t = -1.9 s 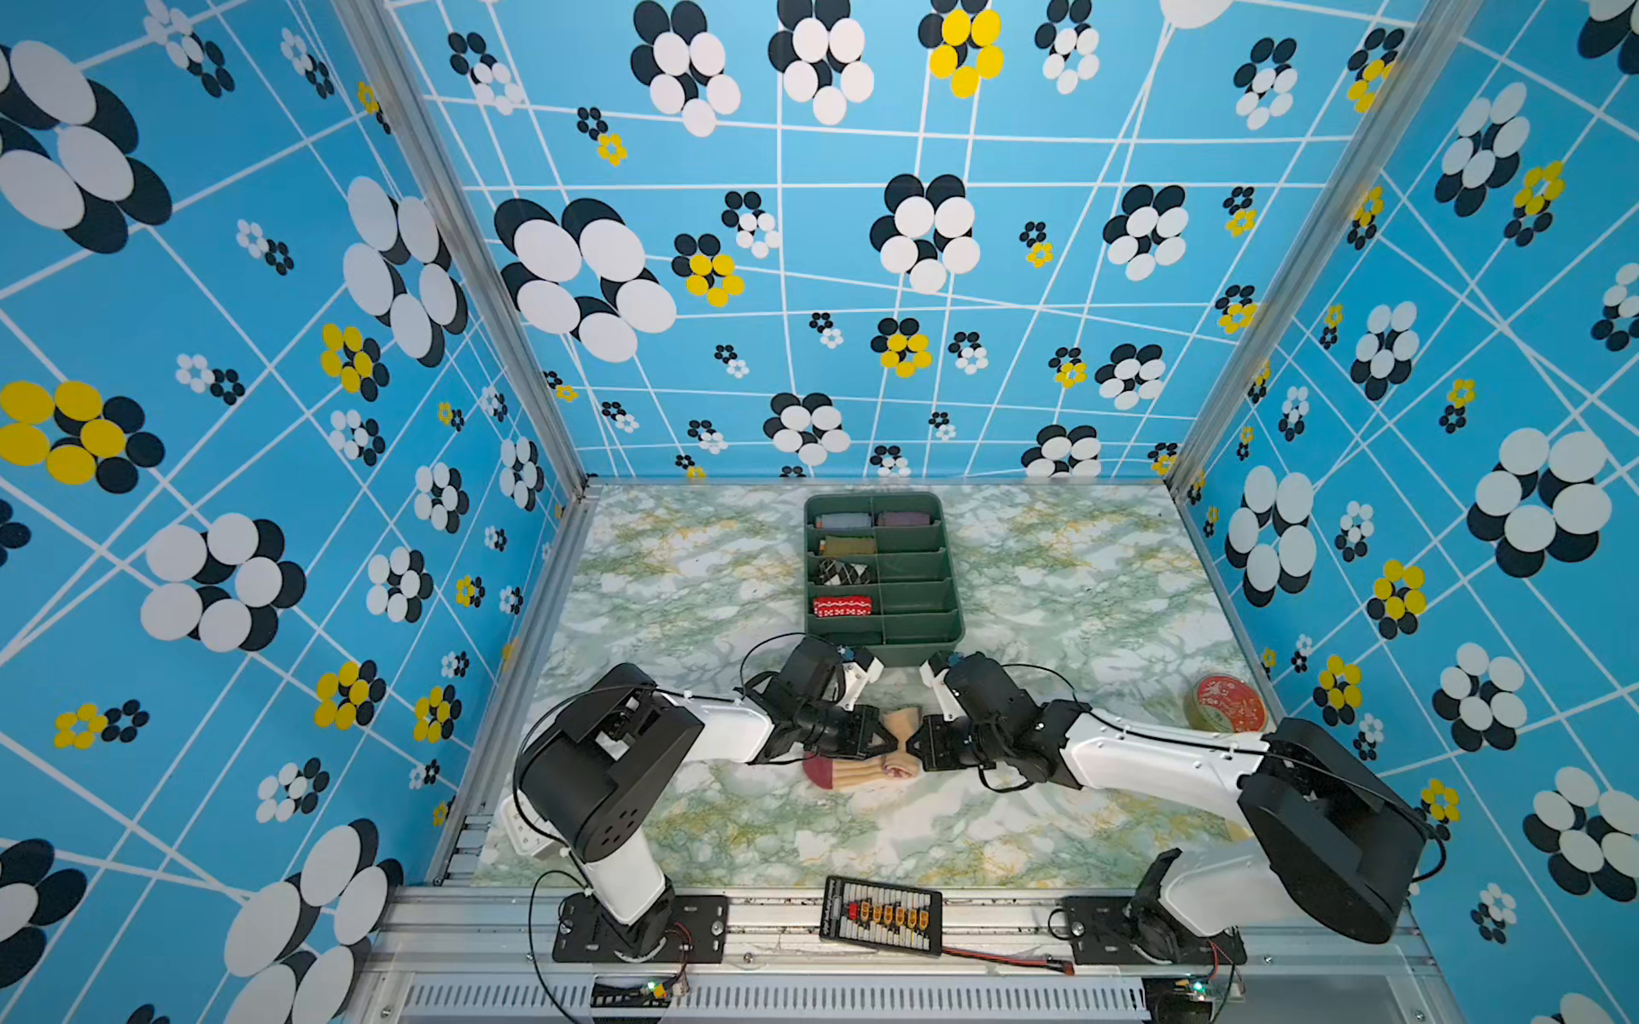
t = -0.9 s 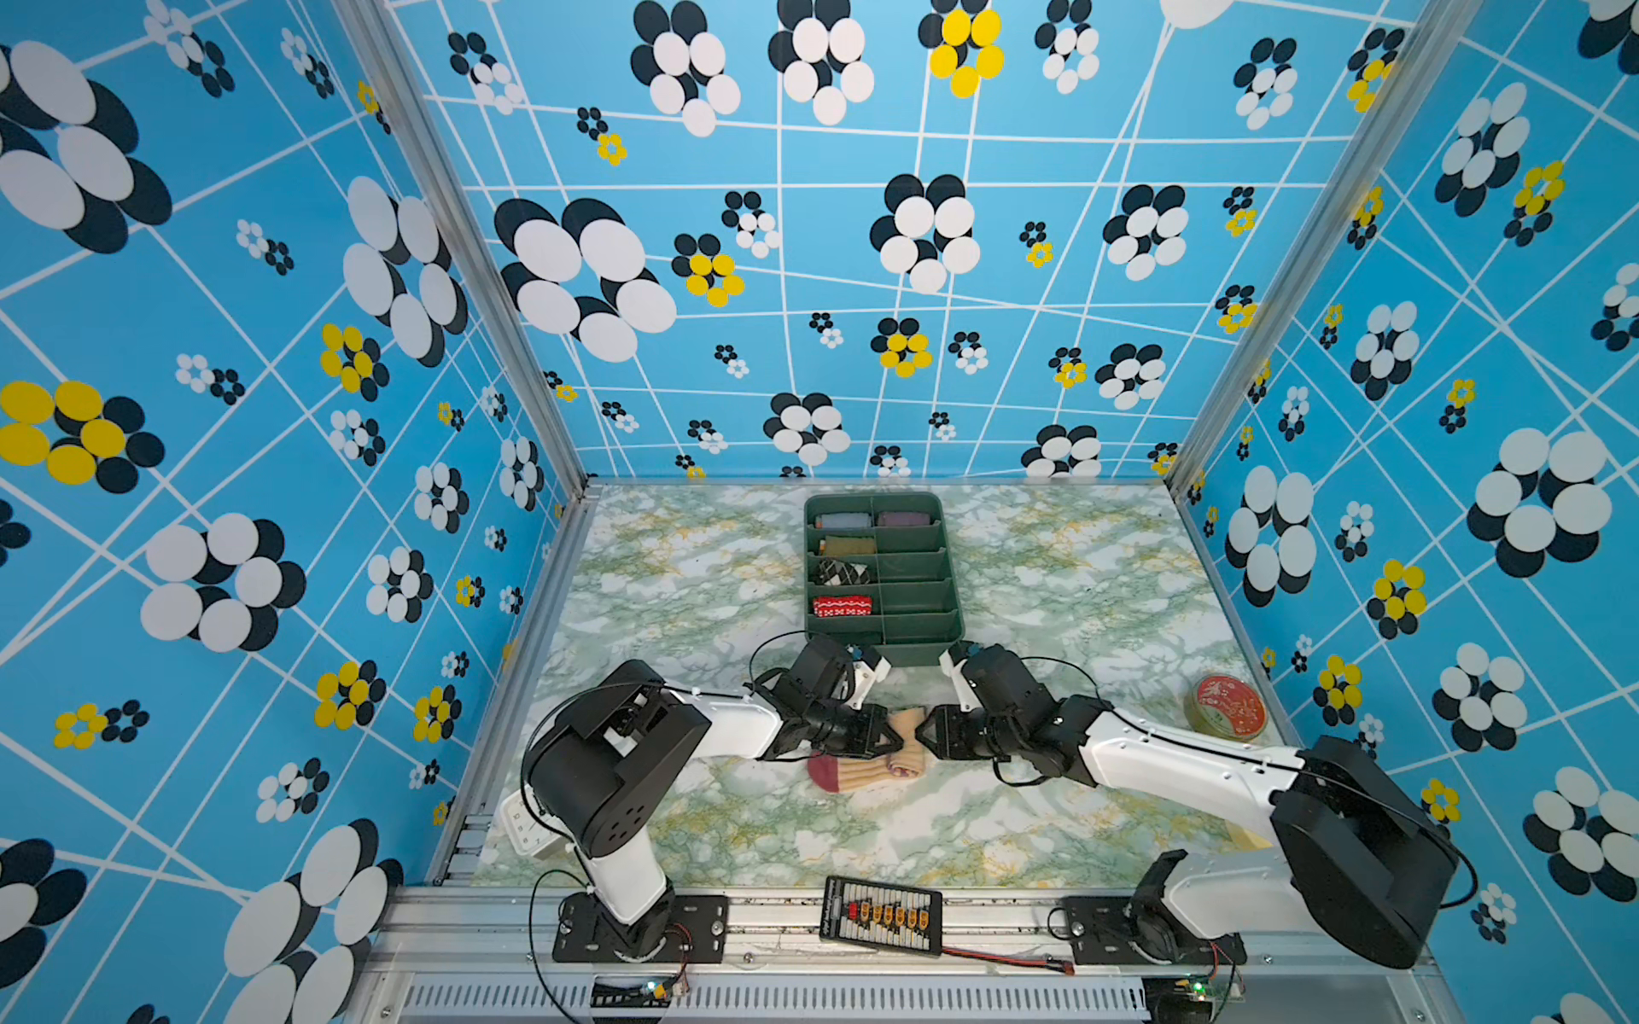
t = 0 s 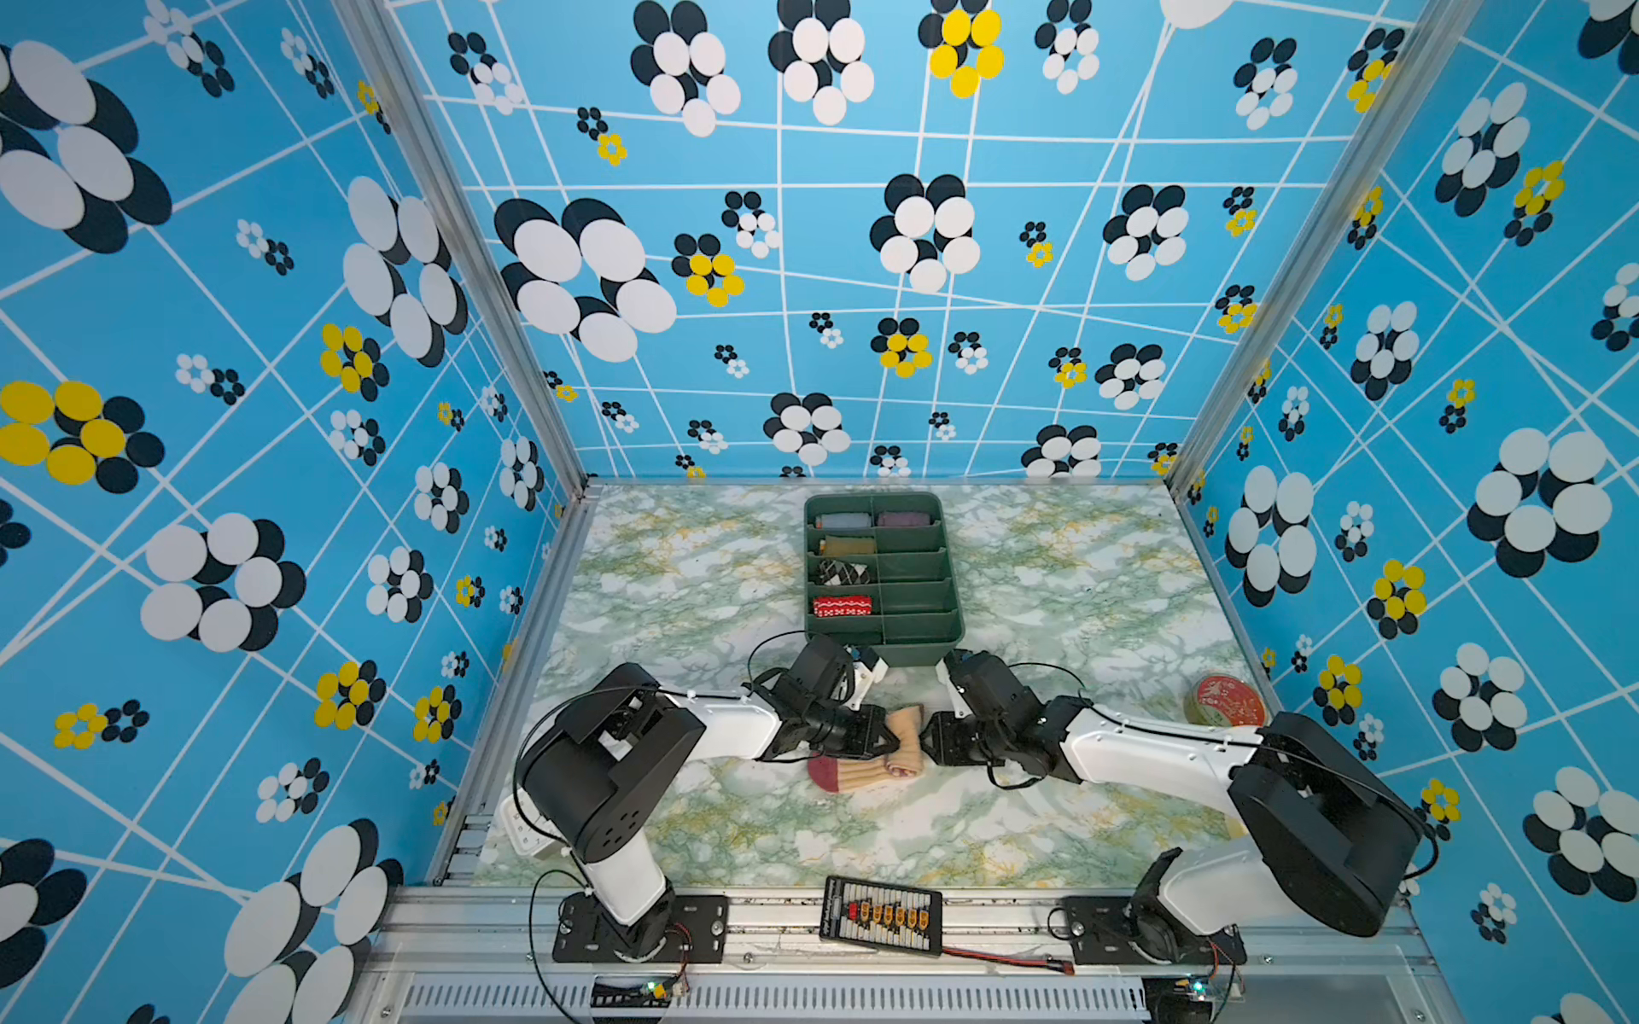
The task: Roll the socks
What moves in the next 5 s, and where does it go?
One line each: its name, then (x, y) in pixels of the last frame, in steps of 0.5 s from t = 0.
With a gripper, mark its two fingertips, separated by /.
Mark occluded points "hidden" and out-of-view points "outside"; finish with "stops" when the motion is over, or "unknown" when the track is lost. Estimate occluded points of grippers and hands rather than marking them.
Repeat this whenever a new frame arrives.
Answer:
robot's left gripper: (897, 748)/(897, 748) (886, 754)/(886, 754) (881, 753)/(881, 753) (881, 753)/(881, 753) (879, 755)/(879, 755) (846, 753)/(846, 753) (849, 741)/(849, 741) (841, 796)/(841, 796) (847, 778)/(847, 778) (830, 755)/(830, 755) (828, 735)/(828, 735)
robot's right gripper: (919, 742)/(935, 742) (896, 733)/(911, 733) (881, 733)/(895, 733) (881, 728)/(884, 728) (884, 733)/(887, 732) (872, 744)/(874, 743) (872, 745)/(874, 744) (873, 746)/(875, 745) (875, 746)/(877, 745) stops

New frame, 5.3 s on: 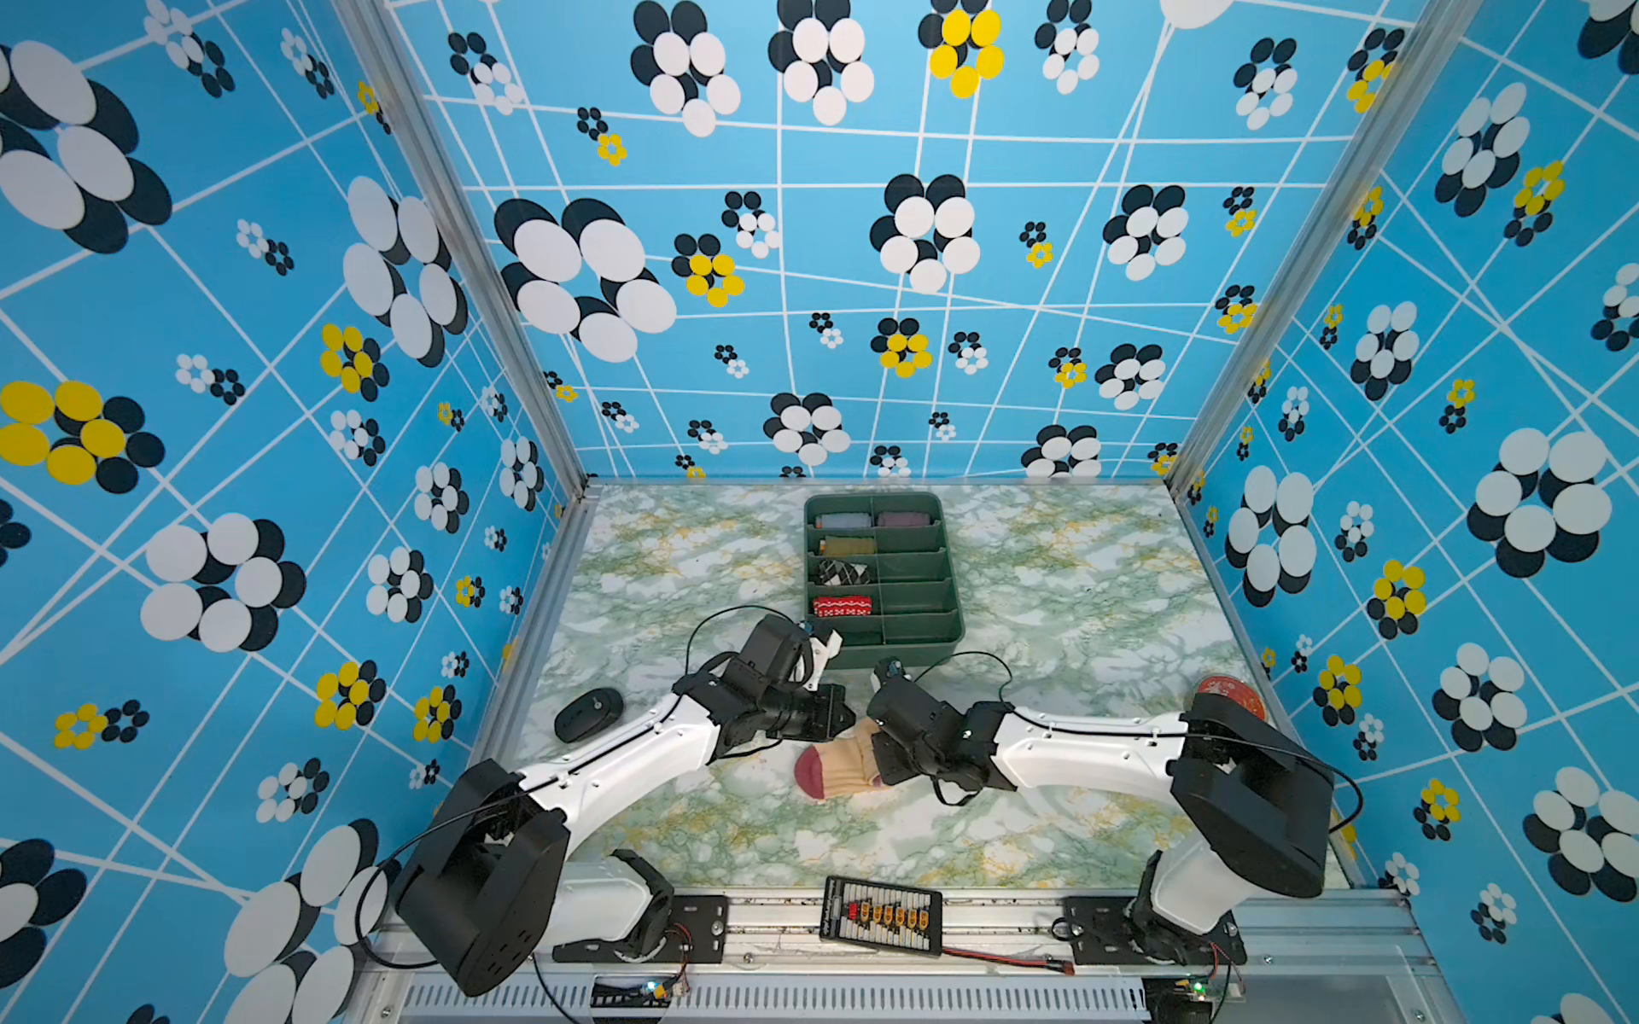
robot's left gripper: (854, 720)/(854, 720) (882, 764)/(882, 764) (883, 759)/(883, 759) (885, 765)/(885, 765) (887, 769)/(887, 769) (880, 771)/(880, 771) (872, 774)/(872, 774) (871, 773)/(871, 773) (865, 772)/(865, 772) (868, 771)/(868, 771) (832, 777)/(832, 777)
robot's right gripper: (886, 747)/(888, 747) (887, 752)/(889, 751) (886, 752)/(888, 751) (888, 756)/(896, 753) (913, 770)/(930, 766) (914, 777)/(930, 777) (890, 778)/(904, 779) (877, 774)/(890, 776) stops

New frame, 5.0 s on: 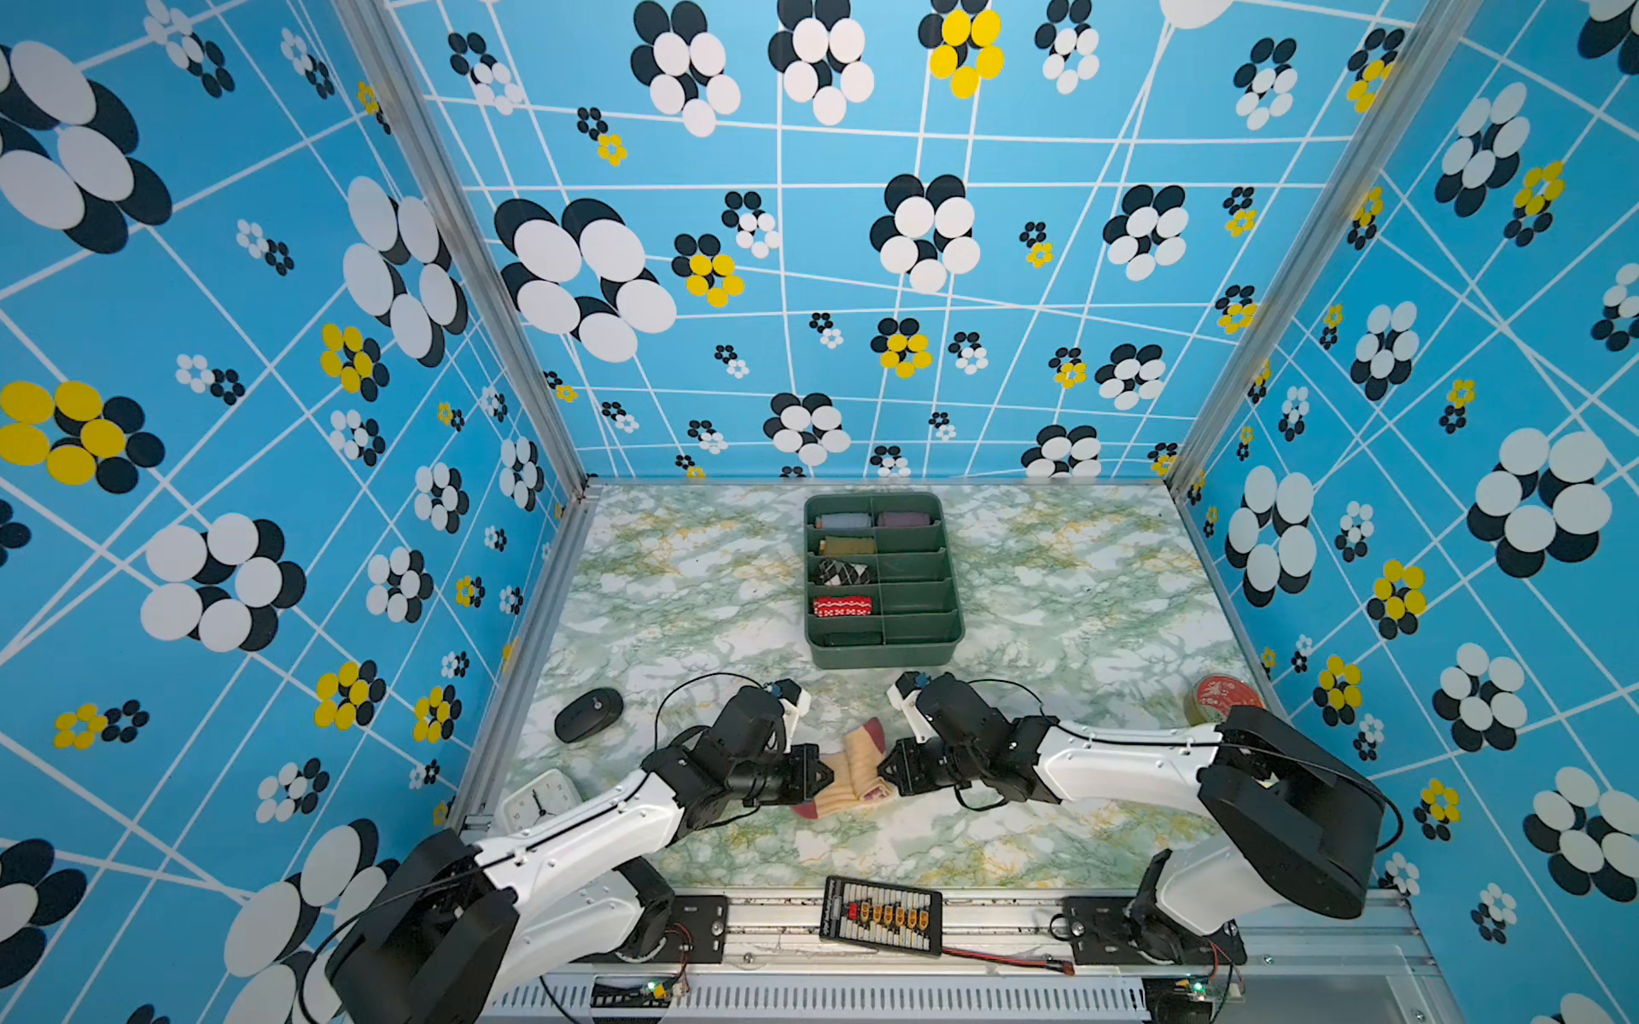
beige sock with maroon toe: (845, 771) (850, 767) (856, 763) (867, 755) stops
robot's left gripper: (832, 777)/(832, 777) (808, 793)/(808, 793) (817, 782)/(817, 782) (831, 764)/(831, 764) (836, 760)/(836, 760) (868, 736)/(868, 736) (893, 746)/(893, 746) stops
robot's right gripper: (881, 771)/(883, 771) (886, 769)/(888, 768) (893, 766)/(895, 765) (908, 754)/(910, 753) (909, 747)/(912, 746) (909, 750)/(911, 748) (903, 751)/(906, 750) (905, 754)/(908, 753) (903, 752)/(921, 745) (937, 742)/(957, 739) (918, 742)/(937, 739)

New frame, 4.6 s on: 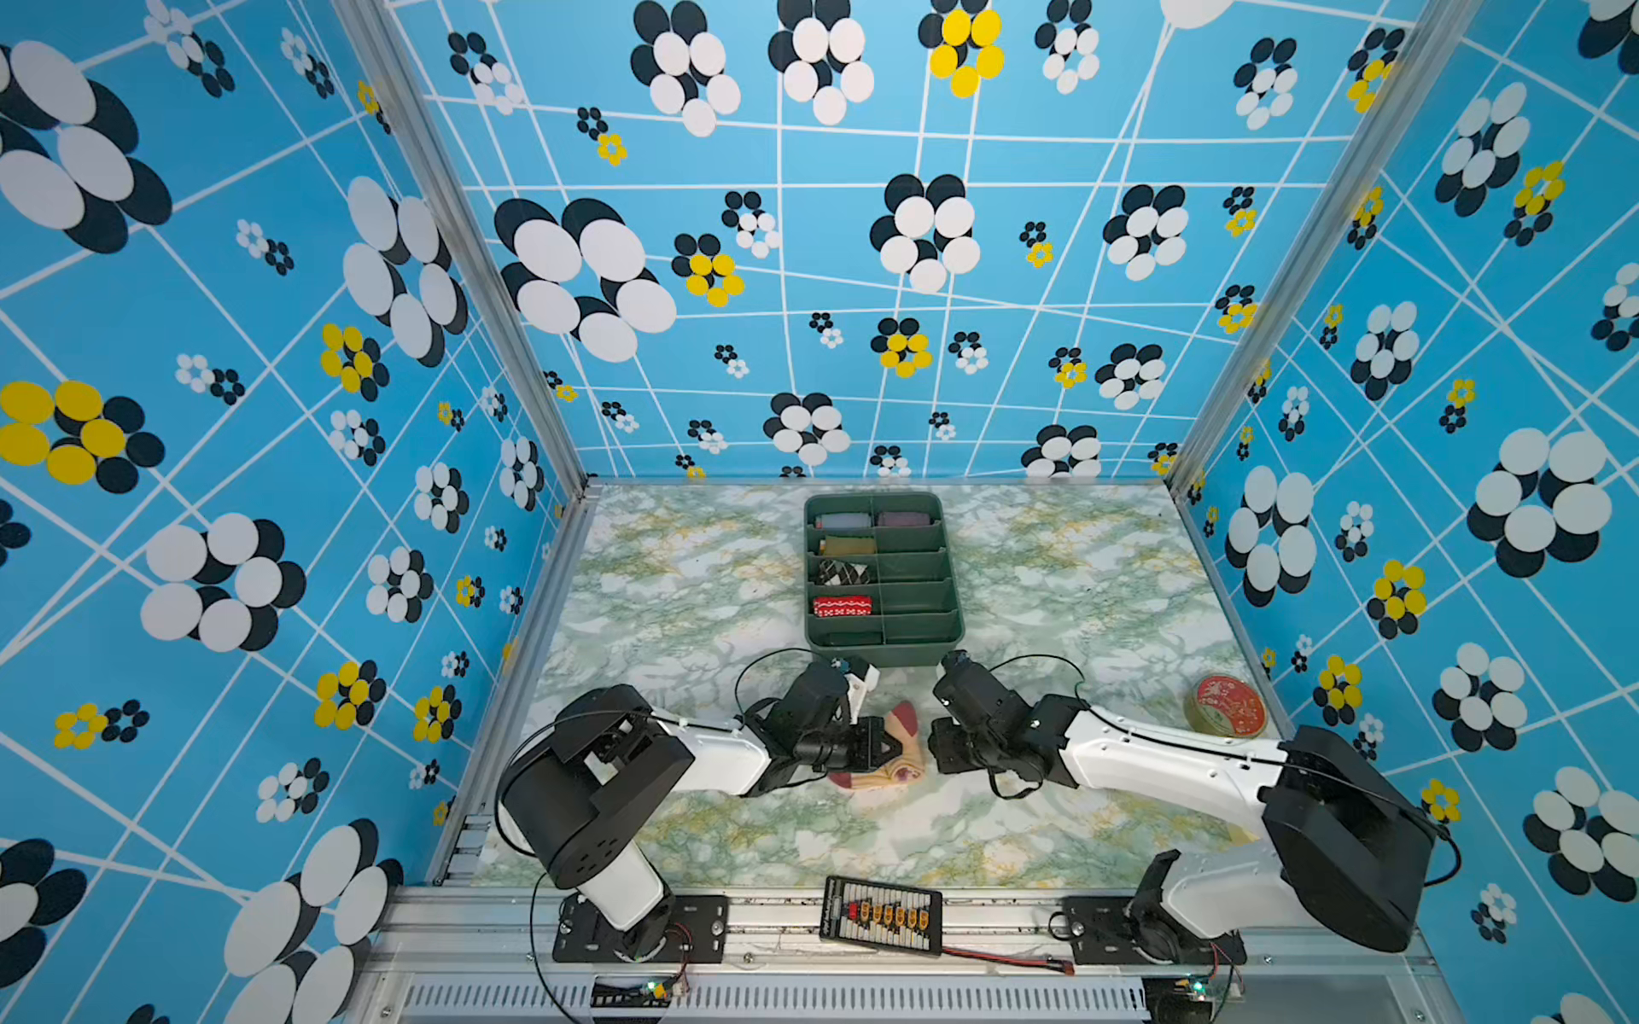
robot's left gripper: (899, 751)/(899, 751) (896, 751)/(896, 751) (879, 753)/(879, 753) (871, 758)/(871, 758) (867, 759)/(867, 759) (863, 758)/(863, 758) (825, 758)/(825, 758) (837, 753)/(837, 753) (855, 753)/(855, 753) (869, 765)/(869, 765) (873, 769)/(873, 769)
robot's right gripper: (931, 744)/(951, 741) (915, 741)/(934, 738) (897, 738)/(915, 736) (881, 743)/(899, 740) (870, 746)/(885, 743) stops

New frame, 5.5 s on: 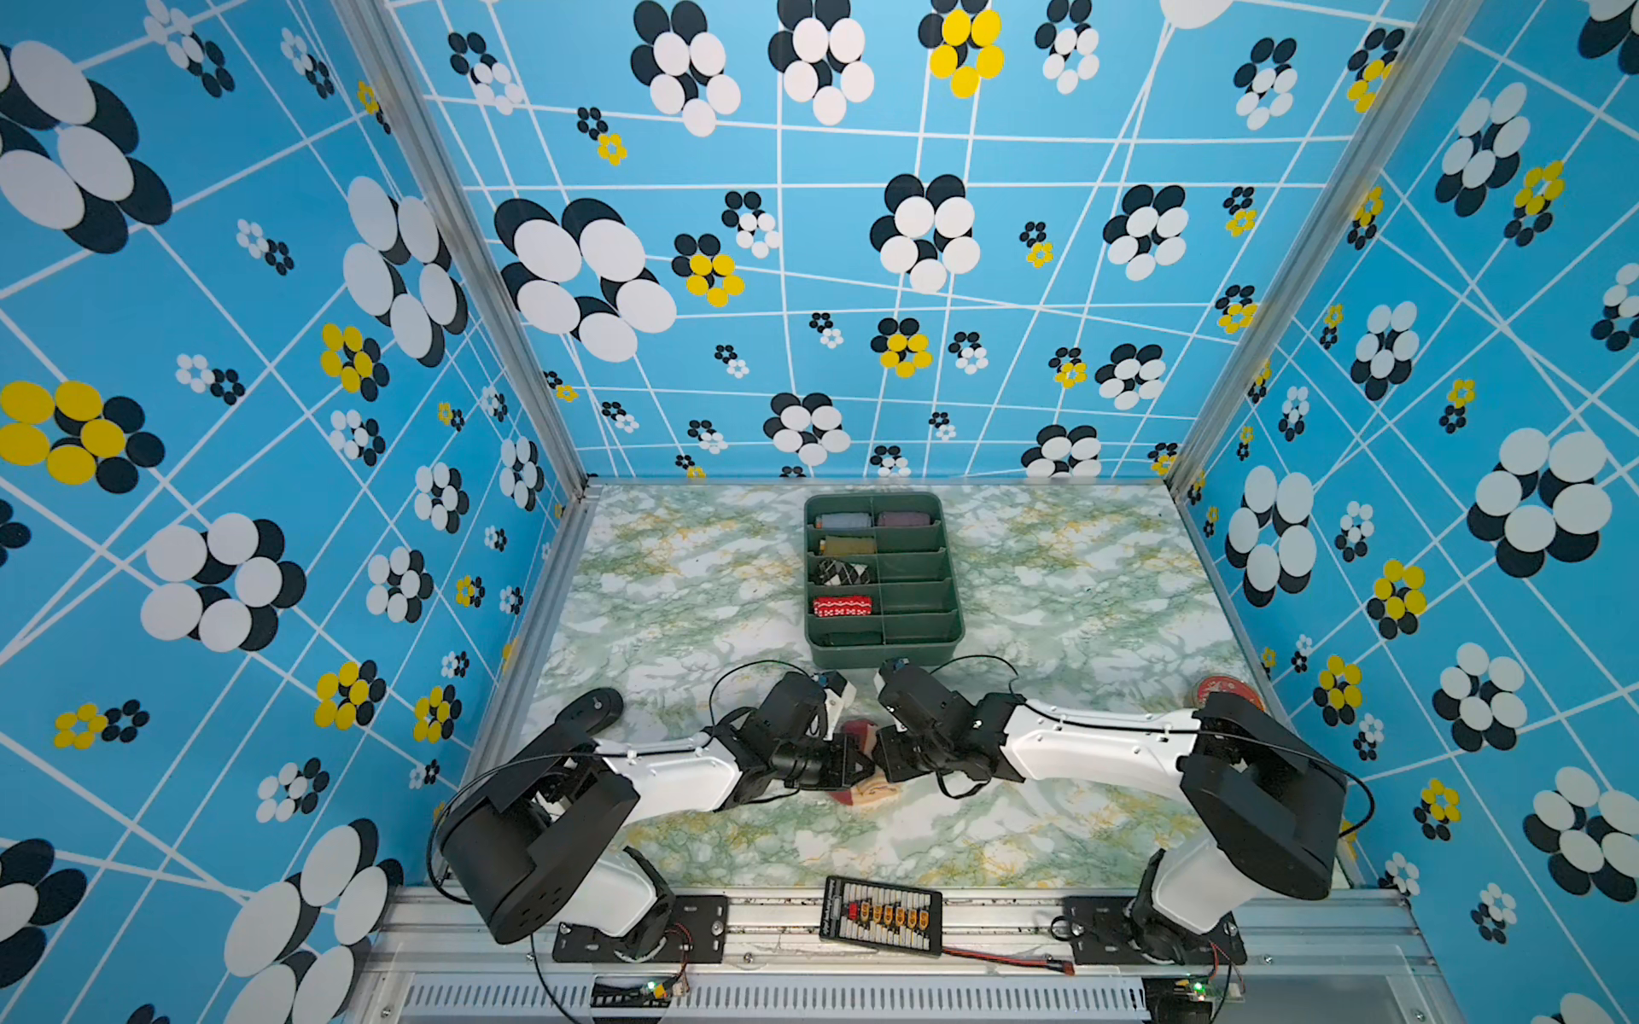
robot's right gripper: (875, 757)/(891, 753) (895, 755)/(912, 752) (911, 760)/(929, 758) (891, 760)/(907, 758) (881, 765)/(896, 763) (885, 768)/(901, 766) (892, 763)/(907, 761) (877, 765)/(891, 763) (865, 765)/(880, 764) (852, 767)/(866, 766) (856, 765)/(858, 765)

